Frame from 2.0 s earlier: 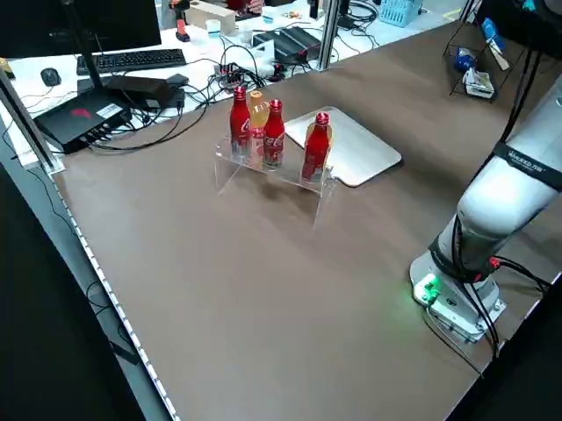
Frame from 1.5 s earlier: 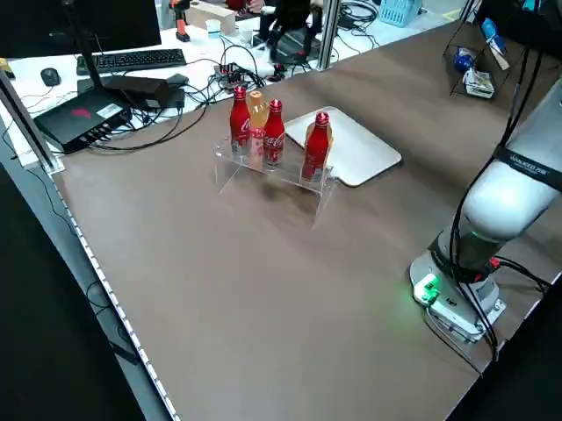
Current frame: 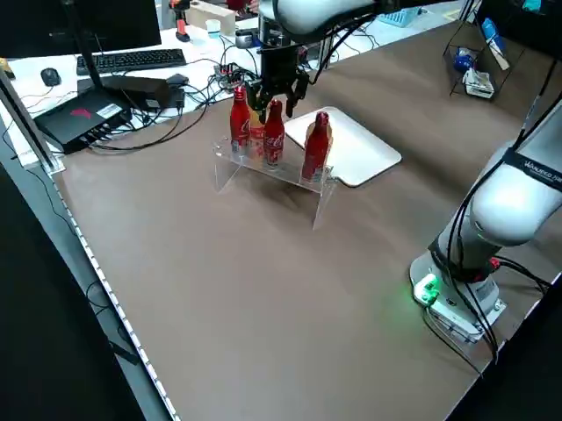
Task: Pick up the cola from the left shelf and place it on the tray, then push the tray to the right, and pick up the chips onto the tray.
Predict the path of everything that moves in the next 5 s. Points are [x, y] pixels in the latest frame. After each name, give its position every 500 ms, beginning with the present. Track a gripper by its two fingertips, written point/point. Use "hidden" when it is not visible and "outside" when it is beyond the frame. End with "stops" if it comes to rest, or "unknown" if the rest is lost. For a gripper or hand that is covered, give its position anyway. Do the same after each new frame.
red cola bottle: [274, 136] [275, 135] [287, 125] [314, 101] [341, 76] [345, 89] [340, 116] [337, 125] stops
teal chips packet: [532, 3] [532, 3] [532, 3] [530, 3] [529, 3] hidden hidden hidden [463, 25] hidden hidden
left gripper: [263, 122]/[290, 117] [268, 122]/[286, 118] [282, 111]/[296, 108] [312, 83]/[323, 81] [342, 55]/[351, 54] [345, 69]/[354, 68] [340, 99]/[348, 97] [328, 101]/[344, 97] [318, 105]/[336, 99] [310, 125]/[324, 121] [303, 145]/[311, 143]

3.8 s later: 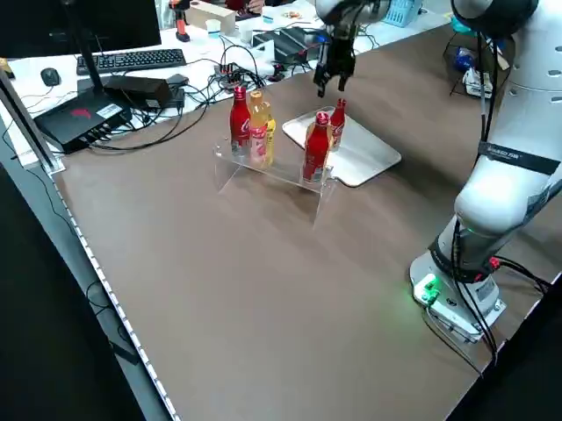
red cola bottle: [336, 126] [336, 126] [336, 126] [341, 125] [367, 117] [393, 110] [413, 104] [417, 103] stops
white rectangular tray: [343, 146] [343, 146] [343, 146] [348, 145] [372, 136] [396, 128] [414, 122] [418, 121] stops
teal chips packet: [463, 25] hidden hidden hidden hidden hidden [428, 81] [424, 93] [420, 104] stops
left gripper: [321, 96]/[342, 90] [313, 117]/[329, 112] [306, 137]/[316, 134] [306, 152]/[311, 150] [335, 143]/[340, 141] [364, 134]/[369, 133] [378, 120]/[384, 118] [348, 92]/[361, 88] [322, 68]/[341, 61] outside outside
right gripper: outside outside outside outside outside outside [425, 76]/[431, 76] [423, 81]/[431, 82] [424, 80]/[433, 82] [439, 39]/[450, 37] outside

